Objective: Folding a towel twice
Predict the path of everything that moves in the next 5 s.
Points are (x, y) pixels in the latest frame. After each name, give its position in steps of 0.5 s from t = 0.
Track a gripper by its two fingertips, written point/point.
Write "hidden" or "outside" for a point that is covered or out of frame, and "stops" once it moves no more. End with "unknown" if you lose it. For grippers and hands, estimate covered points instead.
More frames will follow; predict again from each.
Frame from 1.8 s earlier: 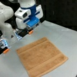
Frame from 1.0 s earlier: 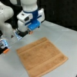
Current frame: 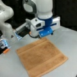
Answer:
gripper: (41, 38)/(51, 35) (48, 44)/(58, 41) (51, 47)/(62, 45) (57, 50)/(68, 48) (62, 54)/(73, 52) (62, 55)/(74, 54) (61, 56)/(72, 56) (58, 59)/(69, 60) (59, 59)/(69, 60) (59, 59)/(69, 59) (59, 59)/(70, 59)

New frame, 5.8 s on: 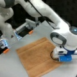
brown towel: (40, 56) (40, 56) (40, 56) (39, 56) (38, 54) (36, 53) (36, 52) (36, 50) (36, 49) (36, 47) (35, 47)
gripper: (64, 60)/(65, 60) (63, 57)/(63, 57) (61, 54)/(61, 54) (61, 52)/(62, 52) (56, 43)/(57, 43) (46, 40)/(46, 40) (42, 38)/(42, 38) (43, 36)/(43, 36) (43, 35)/(43, 35) (41, 33)/(42, 33) (39, 33)/(39, 33)

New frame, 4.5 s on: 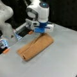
gripper: (41, 33)/(42, 33) (39, 33)/(39, 33) (39, 35)/(39, 35) (37, 35)/(43, 35) (35, 31)/(43, 32) (36, 31)/(45, 31) (45, 34)/(54, 34) (49, 36)/(59, 36) (49, 36)/(58, 36) (48, 36)/(57, 36) (48, 38)/(57, 38)

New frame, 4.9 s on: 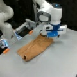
gripper: (49, 38)/(57, 37) (48, 39)/(57, 38) (49, 39)/(57, 38) (48, 39)/(57, 38) (48, 40)/(56, 39) (47, 42)/(56, 41) (48, 42)/(55, 41) (50, 42)/(52, 42) (51, 42)/(52, 42) (50, 38)/(51, 38) (47, 36)/(48, 36)

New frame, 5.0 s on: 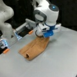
brown towel: (35, 47) (34, 48) (33, 50) (32, 51) (32, 52) (31, 52) (31, 52) (30, 53) (30, 53) (31, 53) (32, 53)
gripper: (47, 36)/(48, 36) (43, 35)/(44, 35) (39, 37)/(39, 37) (36, 42)/(36, 41) (34, 45)/(35, 45) (32, 49)/(32, 48) (29, 52)/(30, 52) (30, 57)/(30, 56) (31, 58)/(31, 57) (31, 58)/(32, 57) (29, 60)/(34, 55)

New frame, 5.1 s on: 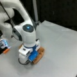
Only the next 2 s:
gripper: (29, 60)/(34, 55) (26, 60)/(33, 53) (24, 56)/(31, 50) (25, 51)/(32, 45) (30, 44)/(36, 38)

